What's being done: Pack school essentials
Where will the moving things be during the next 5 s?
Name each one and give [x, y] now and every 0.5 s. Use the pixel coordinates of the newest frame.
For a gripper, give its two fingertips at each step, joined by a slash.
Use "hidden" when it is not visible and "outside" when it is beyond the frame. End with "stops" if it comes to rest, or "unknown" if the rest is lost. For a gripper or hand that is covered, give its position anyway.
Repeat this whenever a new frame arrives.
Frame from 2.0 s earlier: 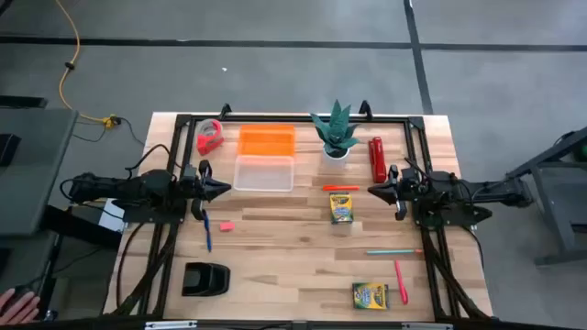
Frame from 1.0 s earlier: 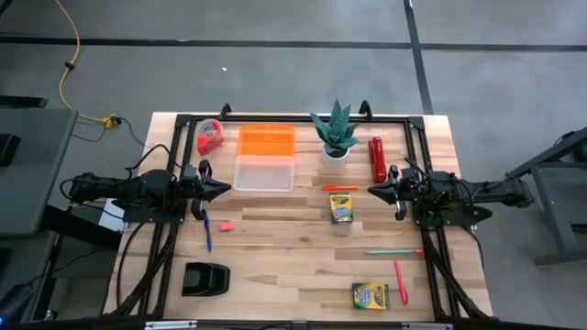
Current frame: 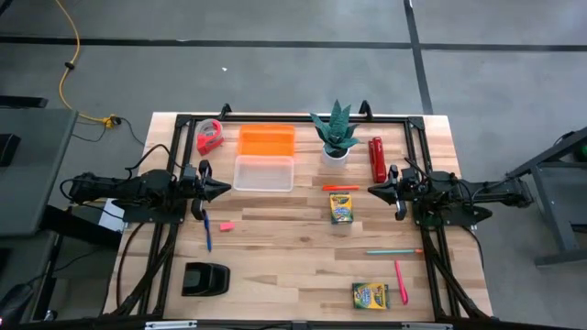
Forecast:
robot's left gripper: [231, 188]/[231, 188] [216, 164]/[216, 164] [229, 163]/[229, 163] [236, 163]/[236, 163] [235, 160]/[235, 160] stops
robot's right gripper: [368, 191]/[368, 191] [368, 191]/[368, 191] [368, 191]/[368, 191] [369, 186]/[369, 186] [405, 149]/[405, 149] [378, 152]/[378, 152] [371, 148]/[371, 148] [350, 193]/[355, 190] [351, 206]/[361, 206] [344, 209]/[353, 208] [347, 206]/[348, 206]

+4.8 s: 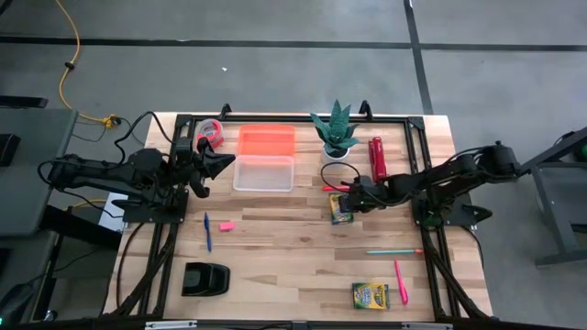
yellow crayon box: [341, 208] [328, 193] [316, 167] [299, 157] [289, 153] [287, 153] [284, 151] [276, 149] [256, 154] [236, 159] [241, 164]
robot's left gripper: [235, 157]/[235, 157] [235, 157]/[235, 157] [245, 155]/[247, 161] [268, 152]/[275, 165] [273, 147]/[280, 158] [282, 150]/[288, 161] [284, 154]/[285, 156] [271, 150]/[272, 153] [232, 155]/[232, 158] [235, 157]/[234, 161] [251, 161]/[253, 163]
robot's right gripper: [347, 208]/[349, 208] [335, 191]/[335, 191] [325, 165]/[325, 165] [305, 153]/[305, 153] [298, 152]/[298, 152] [297, 152]/[297, 152] [297, 152]/[297, 152] [311, 149]/[316, 143] [333, 157]/[335, 145] stops

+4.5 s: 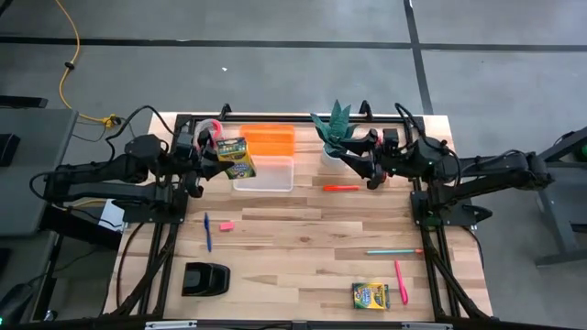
yellow crayon box: [236, 159] [241, 164] [246, 168] stops
robot's left gripper: [235, 157]/[234, 161] [251, 161]/[253, 163] [248, 170]/[251, 171] [247, 171]/[250, 172] [245, 170]/[250, 170] [243, 167]/[250, 168] [243, 144]/[250, 147] [232, 164]/[233, 165] [234, 167]/[234, 167] [237, 170]/[237, 170] [249, 139]/[249, 139]

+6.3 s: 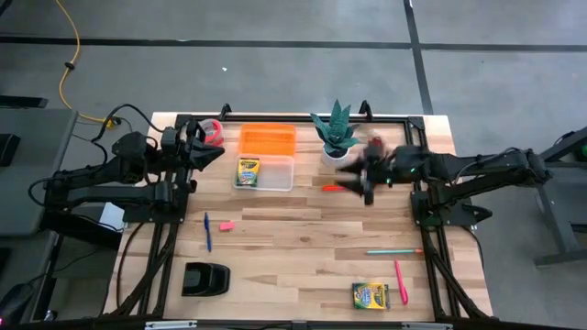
yellow crayon box: [371, 296] [371, 296] [371, 296] [370, 295] [361, 281] [320, 223] [295, 172] [291, 164] [277, 167] [279, 170] [281, 171]
robot's left gripper: [225, 150]/[225, 150] [226, 149]/[226, 149] [226, 148]/[226, 148] [227, 147]/[227, 147] [227, 148]/[227, 148] [229, 148]/[229, 148] [239, 155]/[239, 155] [242, 157]/[242, 157] [238, 155]/[238, 155] stops
robot's right gripper: [334, 185]/[335, 174] [370, 274]/[369, 260] [373, 295]/[372, 280] [376, 293]/[375, 288] [372, 280]/[372, 280] [321, 215]/[321, 215] [302, 168]/[302, 168] [302, 162]/[302, 162] [285, 169]/[285, 169] [288, 175]/[288, 175] [286, 178]/[286, 178]

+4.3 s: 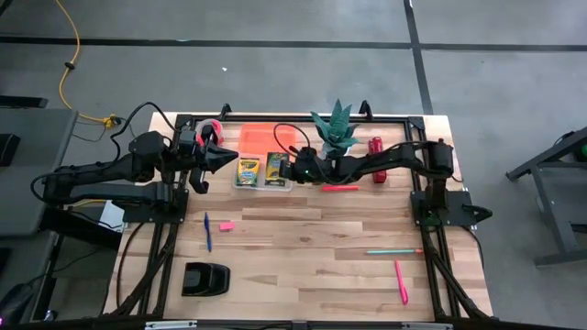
robot's right gripper: [284, 173]/[284, 173] [289, 174]/[290, 174] [286, 179]/[286, 179] [283, 178]/[289, 180] [286, 173]/[294, 171] [317, 172]/[320, 163] [336, 167]/[336, 155] [335, 170]/[335, 157] [330, 184]/[332, 173] [337, 196]/[339, 186] [343, 196]/[343, 188]

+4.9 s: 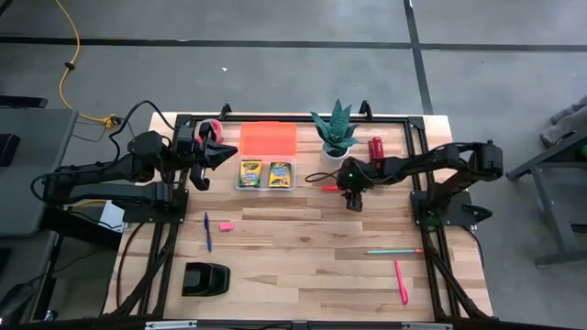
orange pen: [340, 188] [330, 185] [319, 183] [309, 178] [298, 169] [288, 164] [280, 162] [272, 161] stops
robot's right gripper: [342, 196]/[343, 187] [345, 194]/[345, 193] [334, 203]/[334, 203] [314, 173]/[314, 173] [312, 173]/[312, 173] [283, 166]/[283, 166] [277, 162]/[277, 162] [276, 161]/[276, 161] [275, 163]/[276, 159] [287, 176]/[287, 172] [312, 212]/[311, 209]

